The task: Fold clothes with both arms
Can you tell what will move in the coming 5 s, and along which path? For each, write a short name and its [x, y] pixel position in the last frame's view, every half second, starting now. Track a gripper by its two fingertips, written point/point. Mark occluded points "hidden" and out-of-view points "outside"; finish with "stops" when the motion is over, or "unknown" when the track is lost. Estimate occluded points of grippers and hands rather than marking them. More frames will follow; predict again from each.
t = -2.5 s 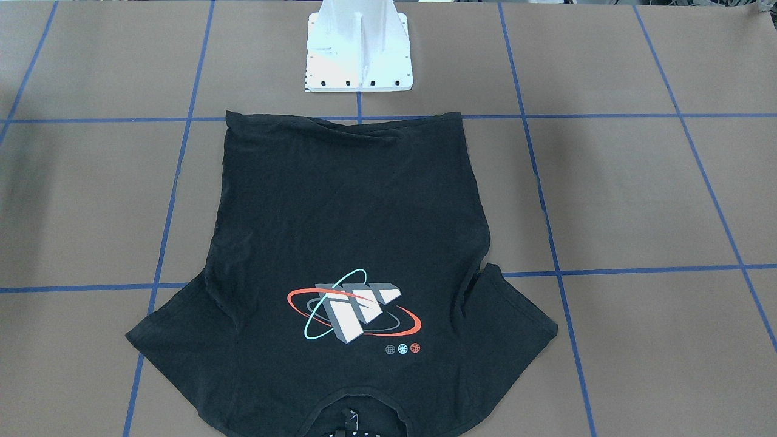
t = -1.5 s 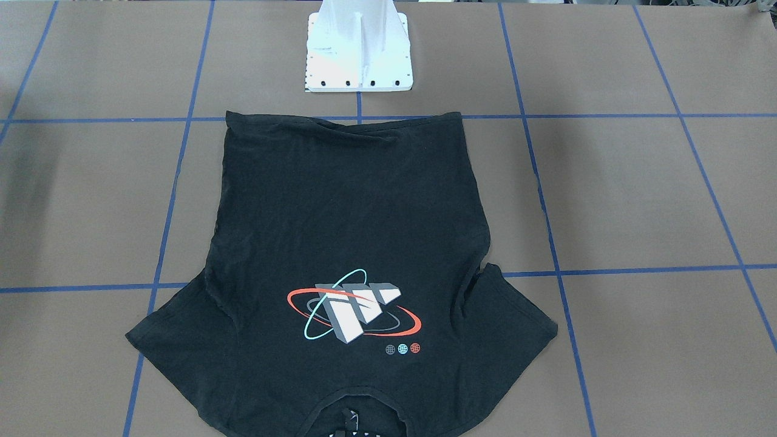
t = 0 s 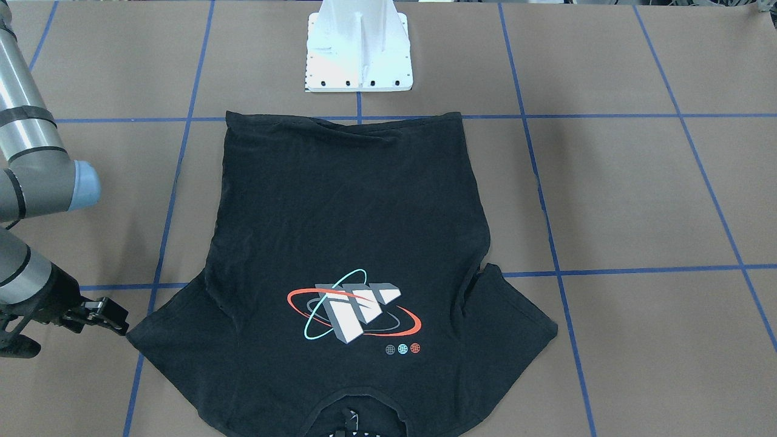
robot's left gripper: outside outside outside outside outside outside outside outside [725, 217]/[681, 200] [633, 242]/[593, 232] [600, 283]/[561, 280]
robot's right gripper: [126, 330]/[85, 329] [153, 340]/[116, 336] [150, 343]/[125, 340] [142, 341]/[135, 340] [159, 336]/[159, 336] [227, 332]/[226, 332] [261, 337]/[261, 337] [276, 338]/[276, 337] [299, 323]/[273, 316] [289, 268]/[250, 263] [281, 257]/[242, 254]

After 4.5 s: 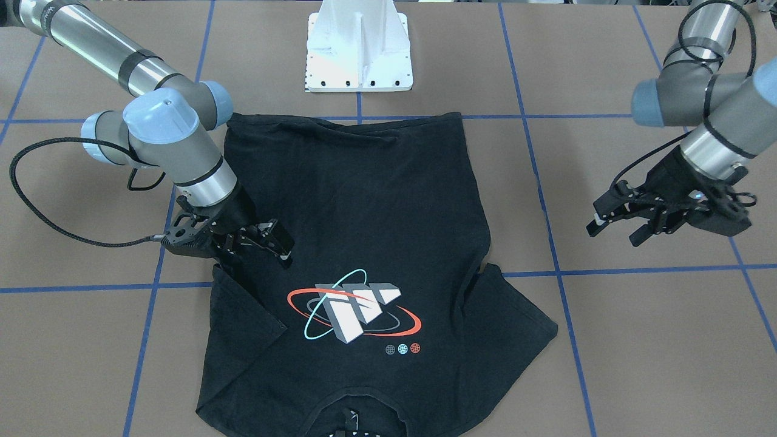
robot's left gripper: [632, 243]/[592, 233] [600, 284]/[561, 280] [596, 312]/[559, 309] [576, 317]/[548, 317] [567, 325]/[543, 325] [562, 328]/[541, 328] [559, 328]/[541, 328] [559, 328]/[543, 329] [554, 329]/[548, 329] [533, 329]/[533, 329] [474, 327]/[473, 327]
robot's right gripper: [289, 268]/[250, 263] [281, 257]/[242, 254] [236, 247]/[199, 244] [216, 242]/[181, 237] [214, 241]/[179, 237] [216, 241]/[181, 236] stops

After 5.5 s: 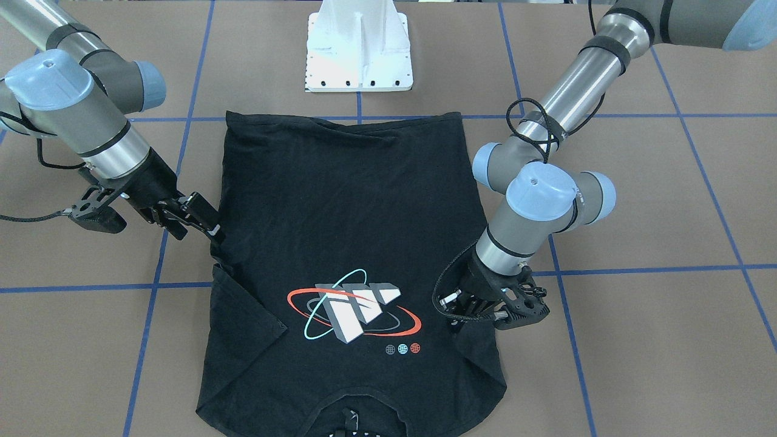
robot's left gripper: [452, 329]/[451, 329] [457, 324]/[432, 328] [464, 285]/[432, 287] [474, 258]/[444, 258] [479, 257]/[449, 257] [483, 258]/[453, 258] [486, 259]/[456, 259] stops
robot's right gripper: [221, 242]/[186, 238] [231, 238]/[196, 233] [249, 206]/[221, 196] [228, 162]/[203, 149] [232, 134]/[208, 124] [245, 122]/[222, 115] [245, 120]/[229, 115] [242, 117]/[228, 113] [237, 115]/[223, 111] [239, 113]/[225, 110] [235, 112]/[231, 111]

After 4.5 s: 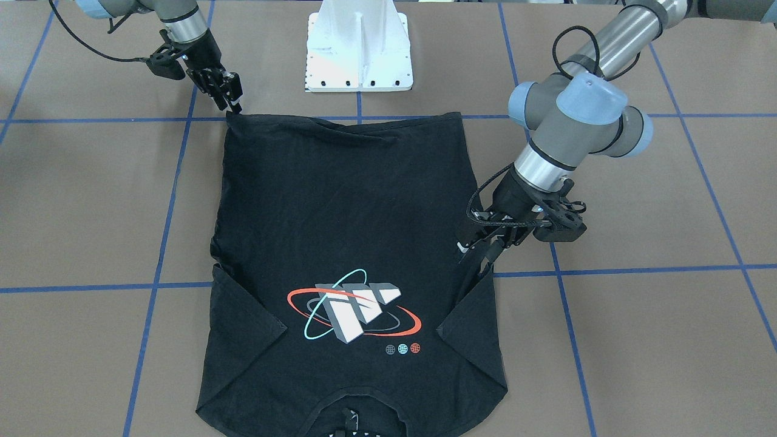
robot's left gripper: [487, 260]/[458, 261] [488, 261]/[459, 262] [489, 259]/[460, 260] [491, 217]/[466, 218] [500, 156]/[477, 159] [481, 129]/[462, 135] [470, 115]/[453, 121] [466, 113]/[451, 119] [462, 115]/[450, 119] [458, 117]/[454, 118] [450, 103]/[450, 103]
robot's right gripper: [239, 113]/[225, 110] [234, 112]/[231, 112] [234, 110]/[234, 110] [238, 100]/[238, 100] [240, 89]/[240, 89] stops

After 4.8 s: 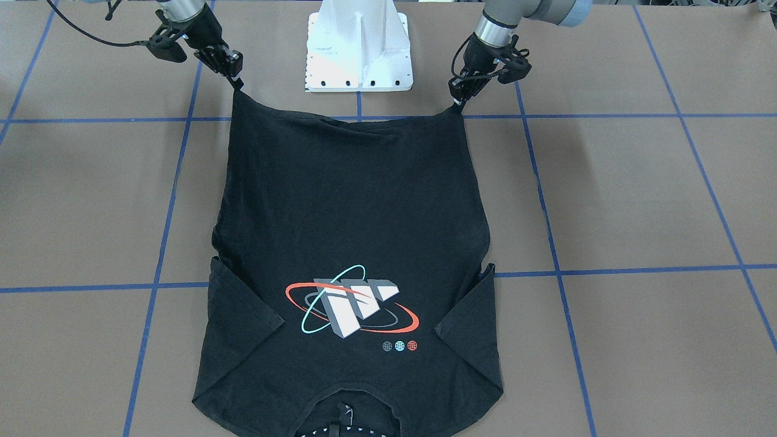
black printed T-shirt: [348, 282] [351, 268] [354, 258] [355, 254] [357, 250] [359, 265] [362, 281] [364, 297] [365, 299] stops
robot's left gripper: [454, 113]/[454, 113] [448, 84]/[447, 84] [454, 65]/[454, 65] [460, 53]/[459, 53] [467, 77]/[467, 77] [494, 143]/[494, 143] [510, 195]/[510, 195] [529, 242]/[528, 243] [530, 264]/[530, 264] [530, 286]/[529, 286] [532, 299]/[532, 299]
robot's right gripper: [240, 89]/[240, 89] [232, 86]/[232, 86] [225, 76]/[225, 76] [218, 78]/[218, 78] [214, 100]/[214, 100] [204, 142]/[204, 142] [187, 197]/[187, 197] [185, 253]/[185, 253] [187, 284]/[187, 284] [198, 309]/[198, 309] [204, 335]/[204, 335]

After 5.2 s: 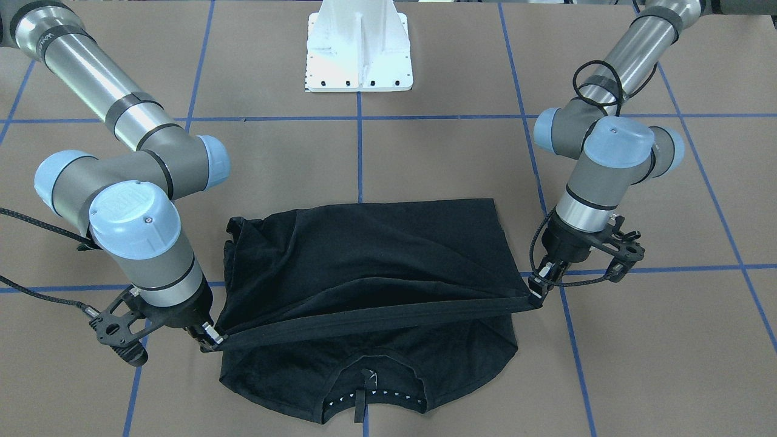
black printed T-shirt: [367, 305] [368, 306] [369, 306] [370, 307] [370, 307] [370, 307] [370, 307] [369, 306] [365, 302] [352, 280] [332, 246]
robot's right gripper: [208, 343]/[208, 343] [218, 350]/[218, 350] [228, 356]/[223, 352] [245, 341]/[222, 324] [242, 266]/[220, 253] [253, 244]/[231, 232] [255, 238]/[234, 227] [247, 233]/[240, 229] [238, 223]/[237, 223] [213, 193]/[213, 193] [228, 125]/[228, 125]

